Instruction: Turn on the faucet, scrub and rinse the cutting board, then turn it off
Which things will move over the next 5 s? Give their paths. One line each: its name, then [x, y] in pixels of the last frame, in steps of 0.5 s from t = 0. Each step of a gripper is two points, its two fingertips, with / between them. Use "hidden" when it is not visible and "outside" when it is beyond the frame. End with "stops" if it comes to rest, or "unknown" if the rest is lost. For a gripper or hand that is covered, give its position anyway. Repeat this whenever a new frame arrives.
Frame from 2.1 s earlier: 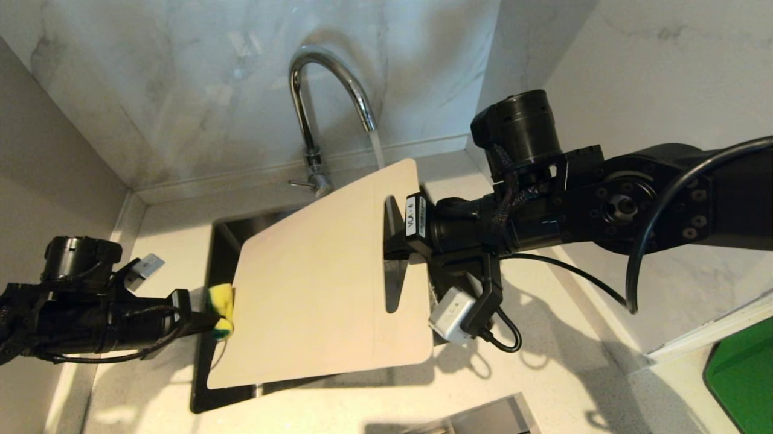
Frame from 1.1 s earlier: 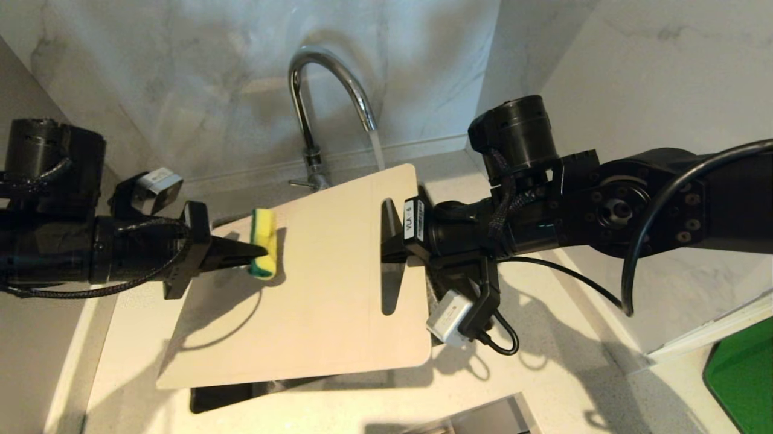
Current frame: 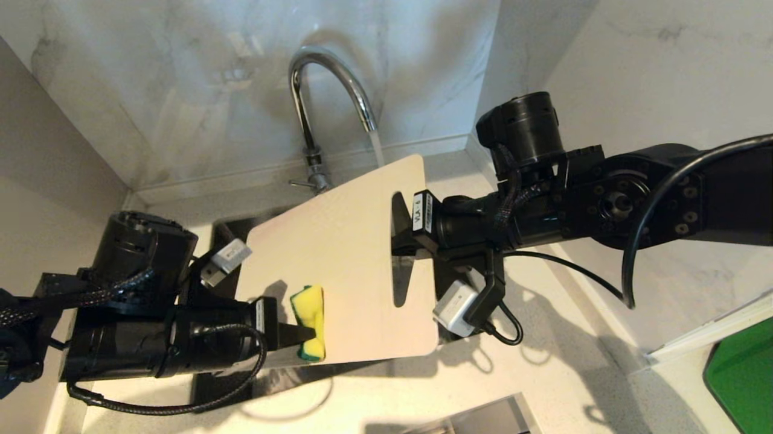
beige cutting board: [338, 270] [345, 268] [345, 269] [334, 259] [319, 239] [316, 237] [324, 241] [326, 241] [332, 271] [316, 309] [335, 326]
yellow and green sponge: [308, 323] [269, 335] [233, 350] [214, 339] [201, 305] [186, 291] [180, 293] [173, 272] [171, 245] [215, 229] [269, 235]
robot's left gripper: [307, 341]/[308, 341] [269, 353]/[270, 352] [232, 364]/[233, 364] [217, 362]/[218, 361] [210, 306]/[211, 306] [199, 300]/[199, 300] [172, 302]/[172, 301] [170, 280]/[171, 279] [165, 255]/[165, 254] [212, 244]/[212, 243] [269, 247]/[269, 247]
robot's right gripper: [386, 248]/[382, 245] [387, 246]/[383, 244] [387, 246]/[383, 243] [387, 243]/[384, 241] [390, 243]/[386, 240] [394, 248]/[390, 244] [400, 249]/[396, 245] [400, 256]/[396, 253] [405, 268]/[401, 266] [392, 292]/[387, 290] [407, 322]/[402, 320]

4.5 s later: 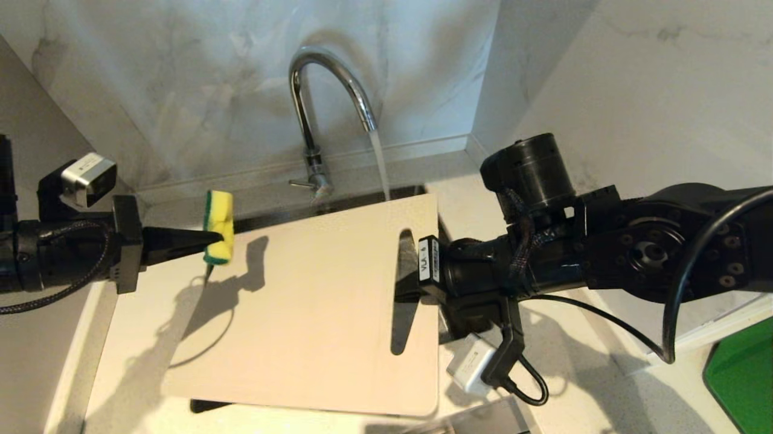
beige cutting board: [314, 312] [336, 327] [313, 318] [304, 318] [308, 316] [310, 307] [316, 287] [325, 262] [333, 237] [351, 159] [417, 133]
yellow and green sponge: [219, 228] [273, 236] [299, 241] [298, 259] [263, 289] [221, 311] [186, 301] [156, 276] [126, 251] [124, 253] [137, 260]
robot's left gripper: [217, 244]/[217, 243] [272, 249]/[273, 248] [298, 258]/[299, 257] [299, 272]/[300, 272] [263, 302]/[264, 302] [216, 329]/[216, 328] [180, 323]/[181, 323] [156, 274]/[157, 273] [124, 265]/[124, 265] [119, 268]/[120, 268] [135, 273]/[136, 273]
robot's right gripper: [393, 297]/[388, 295] [407, 319]/[401, 317] [376, 291]/[370, 290] [356, 292]/[350, 290] [357, 290]/[351, 288] [364, 280]/[358, 279] [368, 274]/[362, 272] [389, 257]/[383, 255] [407, 219]/[401, 215] [446, 150]/[441, 144] [497, 135]/[494, 125]

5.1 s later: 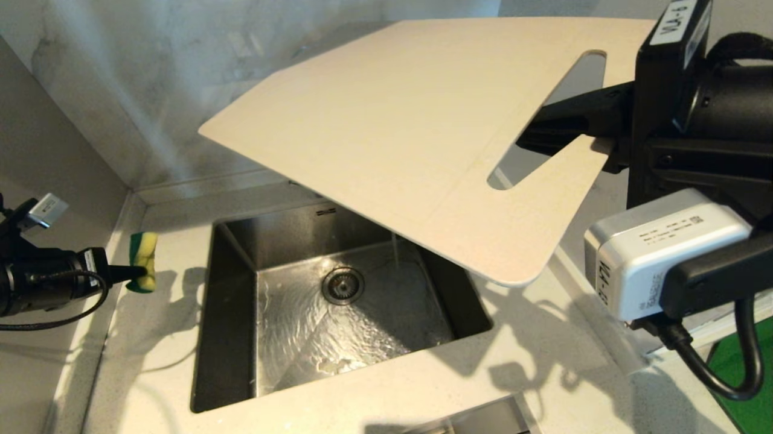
beige cutting board: [441, 133] [501, 158] [522, 201] [536, 246] [554, 273] [556, 294] [557, 310] [554, 324] [546, 339] [530, 343] [515, 343]
yellow and green sponge: [143, 263] [145, 270] [151, 275] [159, 280] [165, 284] [170, 284] [174, 287] [174, 287] [177, 286] [187, 285] [197, 284]
robot's left gripper: [139, 276]/[140, 275] [142, 283]/[143, 283] [147, 288]/[148, 288] [156, 291]/[157, 291] [162, 297]/[162, 297] [168, 296]/[169, 295] [171, 298]/[171, 298] [171, 297]/[171, 296] [173, 294]/[174, 294] [184, 291]/[185, 291] [197, 290]/[197, 290]
robot's right gripper: [513, 137]/[511, 128] [559, 189]/[559, 180] [562, 235]/[563, 227] [575, 278]/[575, 271] [596, 307]/[595, 300] [590, 327]/[589, 320] [590, 343]/[589, 337] [591, 370]/[590, 363] [592, 417]/[589, 408] outside/[570, 423] outside

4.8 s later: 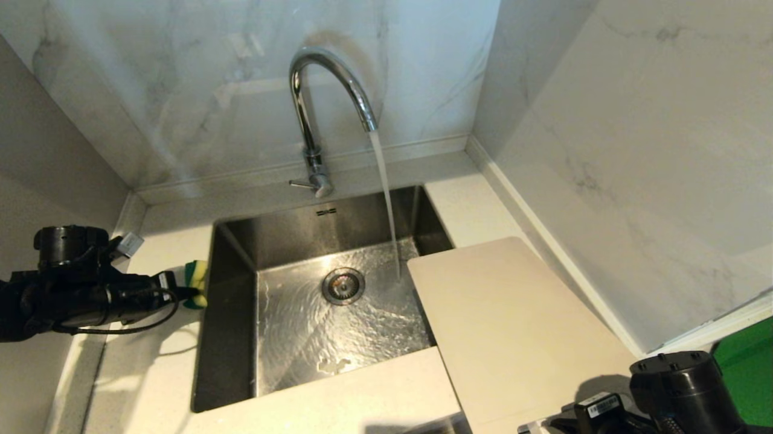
beige cutting board: [519, 344] [509, 342] [499, 340] [496, 343] [495, 340] [494, 340] [493, 340] [491, 337] stops
yellow and green sponge: [196, 285] [200, 283] [204, 281] [206, 282] [214, 287] stops
robot's left gripper: [193, 295]/[194, 294] [199, 286]/[199, 286] [202, 292]/[203, 291] [203, 294]/[204, 293] [207, 299]/[208, 299] stops
robot's right gripper: outside/[559, 433] outside outside outside outside outside outside outside/[505, 430] outside/[508, 423] outside/[507, 406] outside/[512, 402]

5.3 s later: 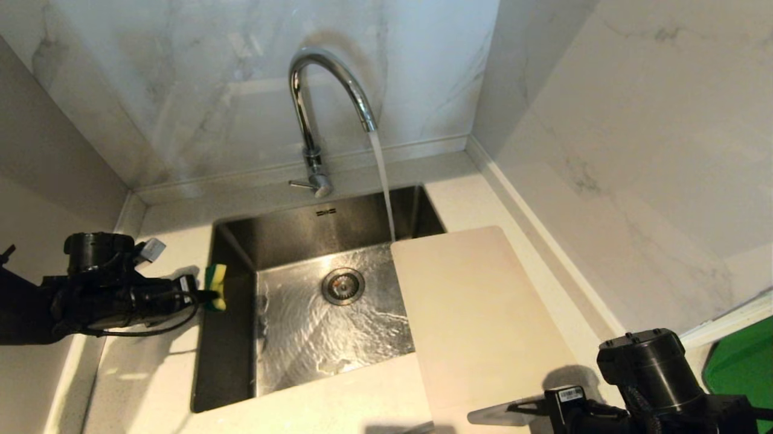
yellow and green sponge: [215, 287] [213, 282] [213, 283] [211, 281] [202, 278] [197, 276] [196, 276] [196, 276] [197, 277] [203, 280] [211, 283]
robot's left gripper: [212, 298]/[212, 297] [209, 292]/[210, 291] [210, 294]/[210, 294] [208, 294]/[209, 293] [200, 289]/[201, 288] [192, 286]/[193, 286] [192, 287]/[193, 287] [193, 287]/[193, 287] [193, 288]/[194, 288] [200, 291]/[200, 291] [206, 295]/[207, 294]
robot's right gripper: outside/[514, 415] [490, 323]/[490, 322] [486, 266]/[487, 266] [522, 210]/[523, 210] [573, 214]/[574, 214] [650, 269]/[651, 269] [715, 376]/[716, 375] outside outside outside outside

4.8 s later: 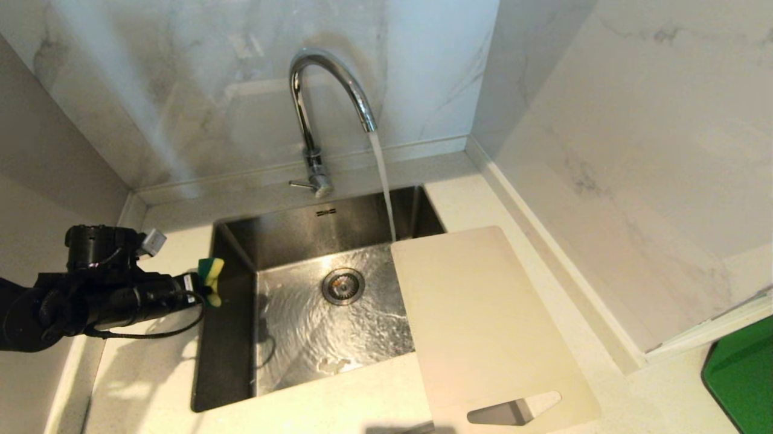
yellow and green sponge: [210, 282] [212, 285] [214, 288] [210, 291] [191, 299] [171, 292] [146, 347] [140, 382] [144, 385] stops
robot's left gripper: [206, 293]/[206, 293] [207, 296]/[208, 296] [209, 299]/[210, 298] [208, 299]/[209, 298] [183, 310]/[184, 310] [160, 301]/[161, 301] [134, 359]/[135, 359] [126, 395]/[127, 395] [130, 397]/[132, 397] [111, 391]/[148, 389] [121, 321]/[163, 318]

